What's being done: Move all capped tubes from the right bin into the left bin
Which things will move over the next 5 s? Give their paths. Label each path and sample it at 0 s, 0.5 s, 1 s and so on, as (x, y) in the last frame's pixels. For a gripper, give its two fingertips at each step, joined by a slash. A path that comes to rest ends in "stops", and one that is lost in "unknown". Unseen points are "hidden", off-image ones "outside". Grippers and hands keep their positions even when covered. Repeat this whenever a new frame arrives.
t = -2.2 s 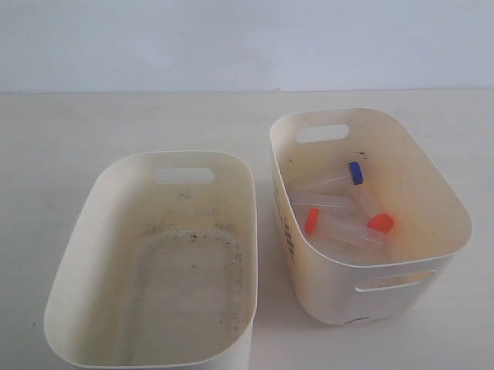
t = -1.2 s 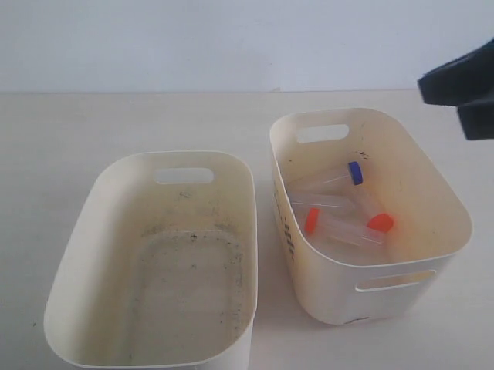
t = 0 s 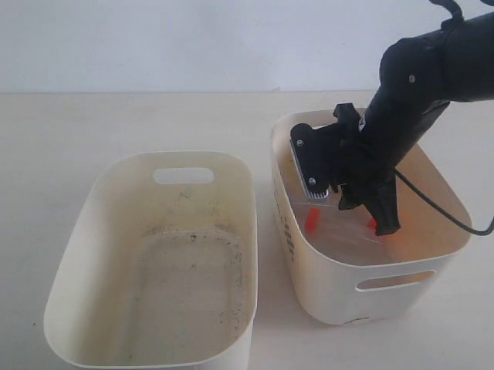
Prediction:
blue-capped clear tube: (327, 181) hidden hidden hidden hidden (323, 193) (323, 193) (322, 193) (320, 194) (320, 194) hidden
orange-capped clear tube: (370, 209) (370, 209) (370, 210) (371, 212) (374, 216) (374, 217) (373, 218) (373, 219) stops
blue-capped clear tube: (318, 205) (318, 205) (319, 207) (321, 210) (329, 228) (327, 230) (326, 230) (326, 231) (326, 233) (326, 234) (327, 238)
orange-capped clear tube: (344, 230) (344, 230) (343, 235) (340, 242) (340, 253) hidden hidden hidden hidden hidden hidden
robot's right gripper: (344, 207)/(335, 180) (337, 203)/(324, 172) (338, 203)/(326, 172) (335, 200)/(329, 186) (356, 162)/(356, 162) (345, 197)/(336, 160) (340, 204)/(330, 167) (341, 206)/(331, 169) (349, 176)/(349, 176) (336, 177)/(336, 176) (336, 213)/(327, 176)

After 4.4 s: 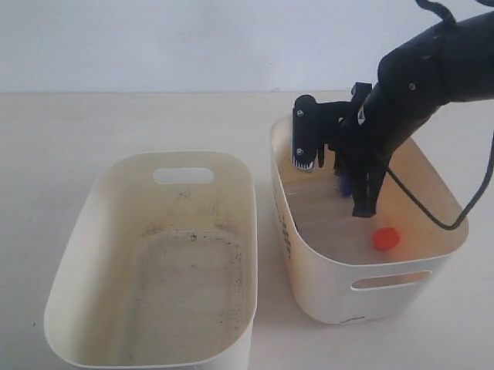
blue-capped clear tube: (320, 194) hidden hidden hidden hidden hidden (328, 169) (304, 110) (244, 141) (174, 257) (151, 289)
orange-capped clear tube: (374, 222) (374, 222) (374, 222) (375, 220) (377, 222) (380, 227) stops
blue-capped clear tube: (326, 233) (327, 237) (327, 240) (327, 240) (328, 241) (329, 241) stops
robot's right gripper: (341, 169)/(341, 169) (337, 209)/(329, 173) (325, 211)/(317, 175) (323, 216)/(315, 180) (324, 210)/(316, 189) (325, 211)/(320, 190) (340, 197)/(335, 174) (334, 118)/(338, 89) (171, 152)/(193, 130) (131, 220)/(180, 184) (271, 92)/(279, 88)

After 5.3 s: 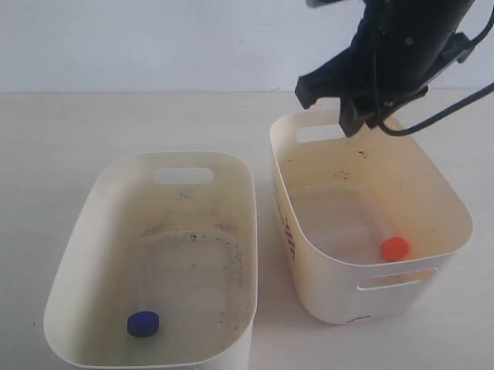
blue-capped clear tube: (332, 243) (332, 243) (332, 243) (332, 243) (332, 243) (332, 243) (333, 248) (335, 251) stops
robot's right gripper: (341, 132)/(364, 124) (338, 195)/(360, 188) (348, 203)/(350, 202) (359, 214)/(359, 213) (333, 215)/(359, 208) (321, 227)/(363, 214) (323, 232)/(361, 218) (328, 241)/(357, 229) (345, 234)/(353, 230) (347, 231)/(381, 213) (362, 223)/(397, 205)

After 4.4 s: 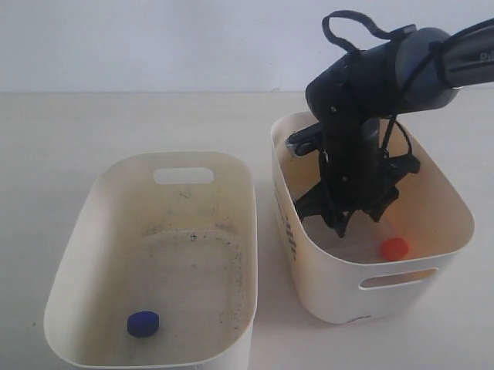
orange-capped clear tube: (382, 230) (384, 229) (386, 229) (387, 229) (387, 229) (387, 229) (387, 229) (387, 229) (387, 229) (387, 229) (389, 200)
robot's right gripper: (340, 232)/(375, 216) (357, 225)/(393, 207) (368, 227)/(403, 208) (368, 227)/(403, 208) (357, 228)/(393, 208) (358, 226)/(393, 205) (359, 236)/(392, 215) (368, 235)/(400, 212) (379, 236)/(401, 222) (381, 237)/(401, 224) (376, 203)/(399, 191)

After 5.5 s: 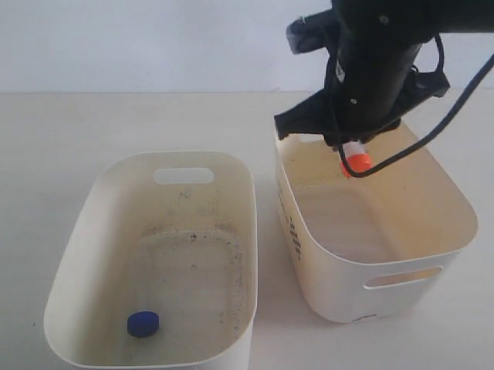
blue-capped clear tube: (144, 295) (144, 295) (140, 297) (135, 298) (131, 300) stops
orange-capped clear tube: (353, 144) (198, 187) (174, 212) (182, 232) (191, 253) (184, 251) stops
robot's right gripper: (328, 142)/(355, 134) (149, 178)/(183, 171) (134, 207)/(170, 197) (326, 127)/(326, 127) (357, 155)/(357, 155) (345, 191)/(346, 190) (351, 192)/(351, 191) (363, 219)/(363, 218) (359, 235)/(359, 235) (366, 260)/(348, 228) (357, 276)/(341, 243)

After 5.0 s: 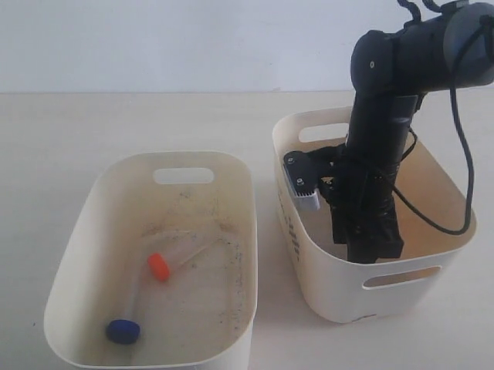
blue-capped clear tube: (341, 254) (341, 254) (341, 254) (341, 254) (341, 254) (341, 254) (341, 254) (342, 225) (344, 166) (254, 131) (136, 137)
robot's right gripper: (357, 276)/(341, 243) (345, 270)/(333, 236) (352, 270)/(340, 236) (358, 268)/(346, 234) (370, 264)/(357, 231) (362, 270)/(351, 237) (361, 274)/(354, 253) (378, 268)/(369, 248) (371, 181)/(368, 158) (259, 123)/(269, 101) (146, 206)/(169, 174)

